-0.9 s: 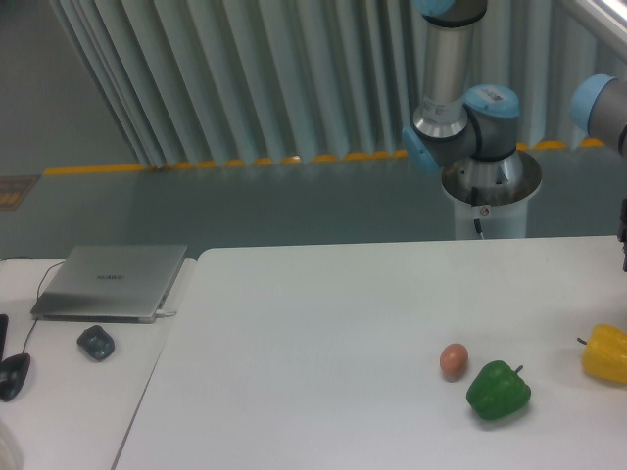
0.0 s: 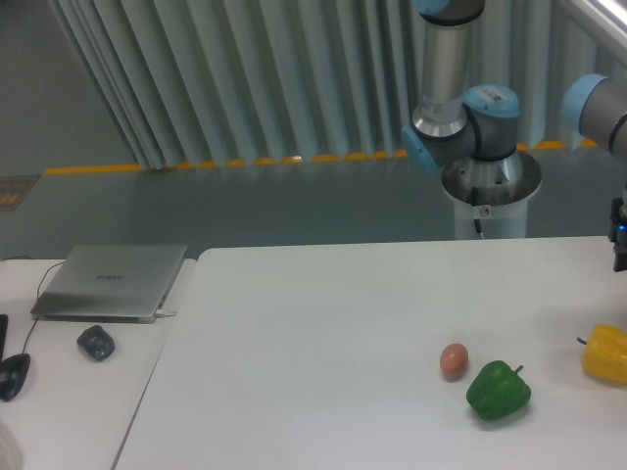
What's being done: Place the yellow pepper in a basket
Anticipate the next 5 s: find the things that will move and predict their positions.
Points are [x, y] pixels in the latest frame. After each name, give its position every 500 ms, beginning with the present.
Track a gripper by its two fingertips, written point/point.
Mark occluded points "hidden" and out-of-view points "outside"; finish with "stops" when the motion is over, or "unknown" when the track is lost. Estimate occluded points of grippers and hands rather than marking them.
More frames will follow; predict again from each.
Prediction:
gripper: outside/[617, 271] outside/[612, 274] [623, 338]/[616, 293] [616, 367]/[620, 322] [609, 371]/[616, 326] [608, 370]/[615, 325] [598, 376]/[603, 334] [596, 366]/[596, 342] outside outside outside

